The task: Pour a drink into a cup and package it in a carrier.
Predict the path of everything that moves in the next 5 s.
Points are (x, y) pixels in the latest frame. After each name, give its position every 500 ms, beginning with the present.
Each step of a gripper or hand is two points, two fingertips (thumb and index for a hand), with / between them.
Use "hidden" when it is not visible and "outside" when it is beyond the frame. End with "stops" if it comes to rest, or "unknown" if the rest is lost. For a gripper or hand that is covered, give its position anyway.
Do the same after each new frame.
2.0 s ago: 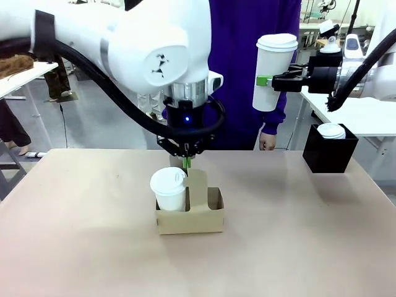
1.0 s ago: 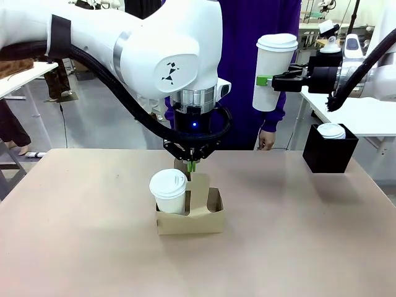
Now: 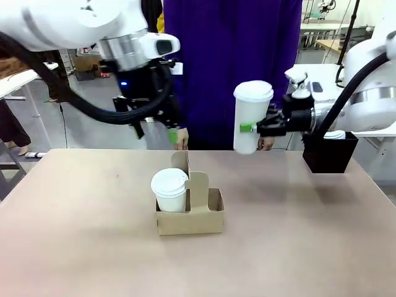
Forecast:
white lidded paper cup: (251, 116) (240, 133) (231, 146) (222, 153) (212, 162) (211, 172) (211, 180) (211, 186) (211, 191) stops
hand on the left: (186, 148)/(181, 152) (184, 148)/(180, 151) (184, 148)/(179, 151) (183, 148)/(178, 152) (183, 149)/(178, 152) (183, 149)/(178, 152) (185, 149)/(180, 152) (188, 148)/(183, 151) (191, 148)/(186, 151) (184, 150)/(179, 154) (175, 153)/(170, 157)
robot's left gripper: (174, 141)/(145, 137) (143, 146)/(121, 138) (143, 143)/(121, 135) (121, 146)/(105, 136) (113, 149)/(101, 139) stops
robot's right gripper: (237, 117)/(240, 127) (220, 142)/(226, 158) (219, 144)/(225, 159) (204, 153)/(214, 168) (195, 162)/(206, 177) (196, 174)/(208, 189) (195, 185)/(208, 199) (196, 189)/(211, 207) (209, 173)/(224, 192) (236, 149)/(247, 169) (306, 139)/(307, 152)

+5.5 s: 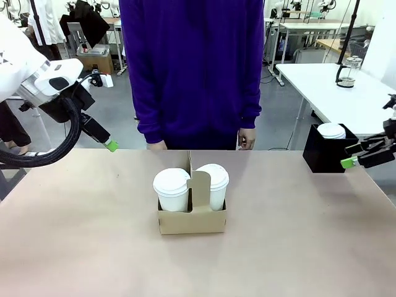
brown cardboard cup carrier: (192, 202) (192, 202) (192, 202) (192, 202) (201, 160) (237, 125) (291, 101) (345, 78) (356, 78) (362, 78) (362, 79)
white lidded paper cup: (173, 196) (173, 196) (173, 196) (173, 196) (186, 153) (226, 118) (280, 96) (334, 74) (348, 76) (356, 77) (356, 77)
white lidded paper cup: (211, 192) (211, 192) (211, 192) (211, 192) (219, 152) (254, 118) (306, 94) (357, 71) (364, 73) (369, 75) (368, 75)
hand on the left: (166, 157)/(160, 160) (171, 154)/(165, 158) (181, 124)/(179, 130) (193, 156)/(186, 161) (208, 122)/(201, 125) (247, 89)/(243, 91) (302, 71)/(303, 72) (358, 53)/(363, 54) (367, 54)/(373, 56) (374, 56)/(379, 55) (346, 76)/(349, 72)
hand on the right: (240, 145)/(241, 150) (244, 147)/(243, 150) (244, 146)/(241, 149) (232, 129)/(230, 132) outside outside outside outside outside outside outside

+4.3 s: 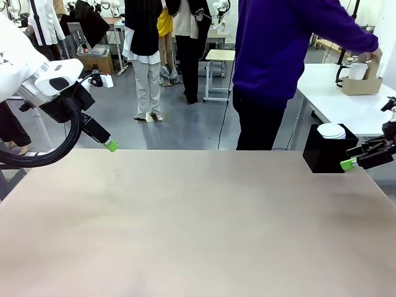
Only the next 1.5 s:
hand on the left: (373, 54)/(379, 57) (374, 59)/(381, 53) (303, 102)/(301, 100) (260, 127)/(254, 128)

